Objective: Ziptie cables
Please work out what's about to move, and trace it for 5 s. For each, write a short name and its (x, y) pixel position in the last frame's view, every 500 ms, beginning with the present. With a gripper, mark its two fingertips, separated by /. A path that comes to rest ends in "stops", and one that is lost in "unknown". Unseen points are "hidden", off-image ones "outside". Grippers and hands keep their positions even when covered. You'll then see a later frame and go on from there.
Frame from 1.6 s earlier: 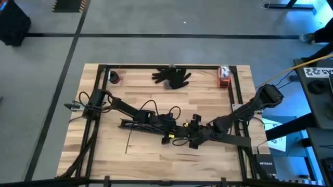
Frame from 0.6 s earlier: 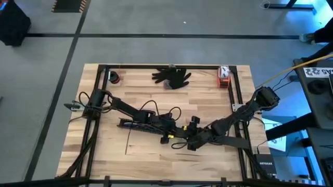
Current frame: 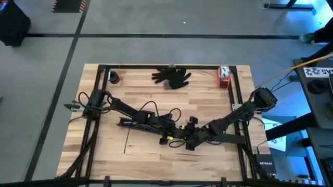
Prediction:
black slotted cable duct: (181, 131) (179, 131) (177, 131) (175, 131) (174, 131) (173, 131) (173, 132) (172, 133) (171, 132) stops
bundle of colored cables: (162, 128) (161, 127) (159, 127) (158, 127) (157, 128) stops
black zip tie: (128, 135) (127, 133) (125, 132) (124, 131) (122, 133) (121, 135) (121, 136) (122, 137) (121, 136) (121, 134) (121, 130)
left gripper: (173, 132)/(174, 128) (171, 131)/(172, 127) (168, 131)/(169, 126) (166, 130)/(167, 125) (165, 131)/(166, 125) (160, 131)/(161, 125) (158, 132)/(159, 126) (159, 133)/(160, 127) (158, 133)/(159, 128) stops
right gripper: (174, 133)/(175, 129) (173, 132)/(173, 129) (171, 131)/(172, 129) (169, 131)/(170, 128) (168, 131)/(169, 129) (167, 131)/(168, 129) (167, 132)/(168, 129) (167, 133)/(167, 130) (164, 134)/(164, 131) stops

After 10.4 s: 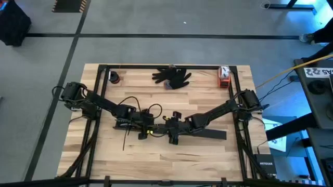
black slotted cable duct: (171, 130) (170, 129) (170, 129) (169, 129) (169, 128) (169, 128) (169, 128) (169, 129) (166, 129) (165, 129) (162, 129)
bundle of colored cables: (156, 128) (155, 127) (155, 127) (154, 126) (154, 126) (154, 126) (154, 126) (154, 127) (152, 127) (151, 127) (148, 127)
black zip tie: (126, 133) (126, 133) (126, 133) (125, 132) (124, 131) (124, 131) (124, 132) (124, 133) (122, 133) (120, 132) (117, 133)

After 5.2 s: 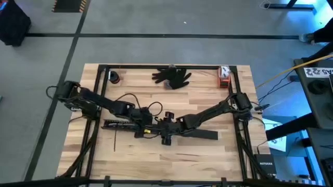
left gripper: (147, 128)/(148, 125) (144, 128)/(145, 123) (145, 129)/(146, 124) (146, 129)/(147, 124) (147, 128)/(148, 125) (148, 128)/(148, 125) (148, 128)/(148, 125) (148, 129)/(148, 126) (147, 130)/(148, 126) (144, 128)/(144, 124) (140, 128)/(141, 124)

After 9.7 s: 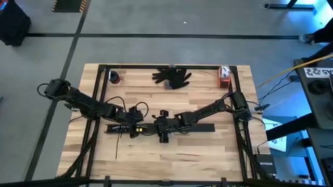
black zip tie: (118, 140) (118, 139) (118, 138) (117, 139) (117, 140) (119, 141) (123, 144) (123, 142) stops
left gripper: (138, 129)/(139, 126) (137, 129)/(138, 125) (136, 129)/(138, 125) (136, 130)/(137, 125) (141, 131)/(142, 126) (147, 131)/(147, 127) (149, 132)/(149, 129) (150, 132)/(150, 128) (146, 131)/(146, 127) (147, 130)/(147, 126) (139, 130)/(139, 125)

